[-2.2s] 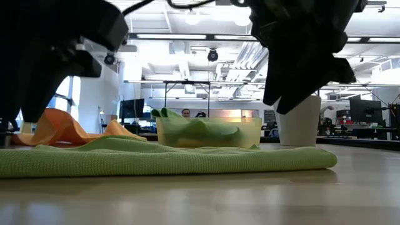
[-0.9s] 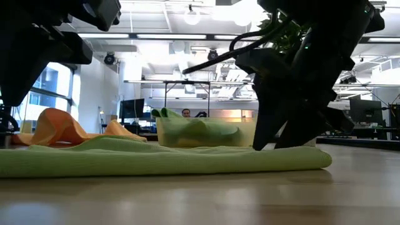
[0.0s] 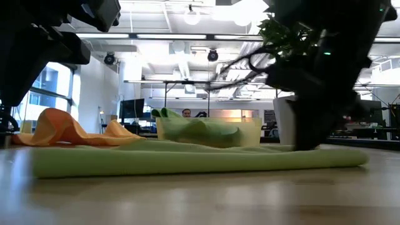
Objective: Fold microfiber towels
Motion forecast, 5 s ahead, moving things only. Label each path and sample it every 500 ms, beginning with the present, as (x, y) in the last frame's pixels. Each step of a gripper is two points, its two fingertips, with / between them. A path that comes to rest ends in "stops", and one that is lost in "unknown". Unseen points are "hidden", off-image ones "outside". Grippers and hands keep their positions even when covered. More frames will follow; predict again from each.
green microfiber towel: (191, 158) (308, 151) (336, 143) (310, 131) (278, 126) (246, 124) (218, 128) (197, 129) (156, 132) (168, 133) (250, 120)
robot's left gripper: (9, 108)/outside (6, 107)/outside outside (18, 107)/outside (68, 87)/(56, 82) (80, 43)/(71, 34) (89, 20)/(82, 10) (91, 21)/(84, 11) (101, 27)/(96, 19) (98, 24)/(92, 15) (97, 24)/(92, 16)
robot's right gripper: (297, 159)/(298, 159) (377, 119)/(377, 119) (354, 109)/(354, 109) (299, 91)/(299, 91) (253, 95)/(253, 95) (233, 79)/(233, 79) (198, 88)/(198, 89) (173, 91)/(173, 91) (154, 48)/(154, 48) (219, 71)/(219, 71) (258, 60)/(258, 60)

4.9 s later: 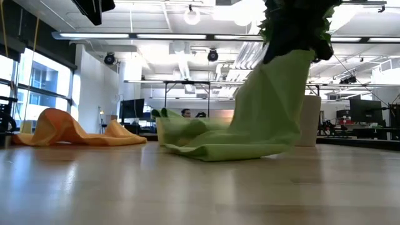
green microfiber towel: (253, 119) (235, 124) (217, 128) (201, 132) (191, 148) stops
robot's left gripper: (97, 24)/(92, 16) (97, 25)/(92, 16) (100, 26)/(95, 18) (102, 26)/(98, 19) (103, 25)/(101, 17) (109, 28)/(111, 20) (116, 43)/(123, 34) (111, 75)/(125, 68) (131, 88)/(146, 80) (134, 98)/(156, 90) (128, 121)/(158, 111)
robot's right gripper: (266, 65)/(266, 65) (234, 97)/(234, 97) (200, 88)/(200, 89) (169, 82)/(173, 89) (166, 45)/(175, 71) (253, 29)/(257, 46) (302, 42)/(304, 56) (309, 67)/(309, 81) (310, 84)/(311, 99) (315, 89)/(315, 103) (317, 92)/(317, 105)

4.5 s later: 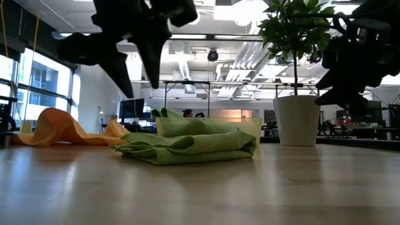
green microfiber towel: (191, 148) (191, 148) (191, 148) (191, 148) (197, 147) (210, 145) (217, 142) (224, 130) (231, 117) (238, 105) (227, 112)
robot's left gripper: (134, 98)/(156, 90) (128, 121)/(158, 111) (133, 152)/(162, 142) (122, 154)/(159, 142) (142, 156)/(176, 143) (161, 159)/(178, 154) (181, 138)/(182, 138) (231, 99)/(231, 99) (256, 62)/(256, 62) (226, 87)/(226, 86) (197, 103)/(198, 103)
robot's right gripper: (315, 89)/(315, 103) (317, 92)/(317, 105) (320, 96)/(319, 109) (321, 99)/(321, 111) (321, 99)/(320, 111) (322, 100)/(321, 112) stops

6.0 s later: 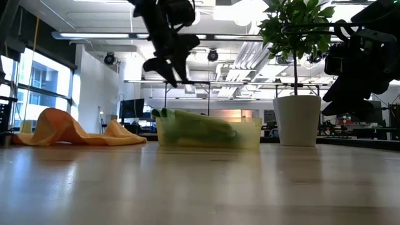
orange microfiber towel: (75, 133) (75, 133) (76, 133) (78, 136) (81, 139) (84, 142) (87, 144) (92, 146) (95, 149) (95, 149) (100, 153)
robot's left gripper: (176, 86)/(184, 82) (96, 99)/(96, 102) (89, 143)/(92, 145) (111, 151)/(114, 152) (139, 146)/(142, 143) (123, 134)/(123, 131) (67, 146)/(63, 148) (112, 159)/(111, 159) (199, 76)/(199, 68) (149, 139)/(150, 138) (174, 159)/(176, 158)
robot's right gripper: (323, 102)/(322, 114) (323, 102)/(322, 114) (323, 102)/(323, 114) (323, 102)/(323, 114) (323, 102)/(323, 114) (323, 102)/(323, 114) (319, 99)/(319, 111) (299, 86)/(304, 100) (296, 57)/(297, 75) (286, 38)/(285, 57) (252, 31)/(250, 46)

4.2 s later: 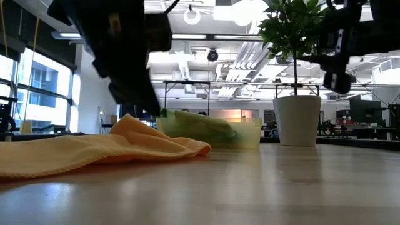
orange microfiber towel: (95, 149) (95, 149) (103, 156) (116, 156) (129, 156) (144, 156) (184, 156) (231, 156) (250, 156) stops
robot's left gripper: (162, 115)/(162, 111) (147, 151)/(148, 150) (197, 164)/(200, 162) (230, 121)/(233, 116) (111, 94)/(108, 84) (58, 103)/(56, 94) (53, 98)/(51, 87) (113, 95)/(111, 87) (113, 95)/(111, 88) (102, 93)/(101, 85) (54, 81)/(46, 68)
robot's right gripper: (297, 39)/(296, 59) (278, 42)/(277, 61) (243, 49)/(242, 60) (242, 70)/(242, 79) (227, 113)/(229, 119) (239, 155)/(241, 154) (294, 157)/(290, 153) (296, 88)/(291, 97) (332, 109)/(307, 124) (346, 161)/(319, 156) (324, 177)/(306, 171)

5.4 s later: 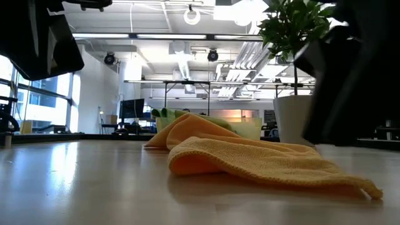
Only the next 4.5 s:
orange microfiber towel: (250, 156) (248, 157) (242, 157) (243, 149) (228, 135) (202, 115) (206, 99) (204, 96) (202, 97) (206, 95)
robot's left gripper: (46, 80)/(37, 67) (47, 79)/(37, 67) (45, 79)/(35, 66) (74, 81)/(66, 71) (134, 52)/(123, 34) (182, 40)/(183, 27) (167, 89)/(169, 85) (134, 114)/(137, 114) (127, 120)/(131, 116) (130, 119)/(137, 114)
robot's right gripper: (322, 136)/(304, 136) (355, 162)/(331, 159) (328, 198)/(312, 187) (309, 184)/(308, 183) (251, 83)/(251, 83) (191, 57)/(191, 57) (200, 12)/(200, 12) outside (229, 1)/(229, 1) outside

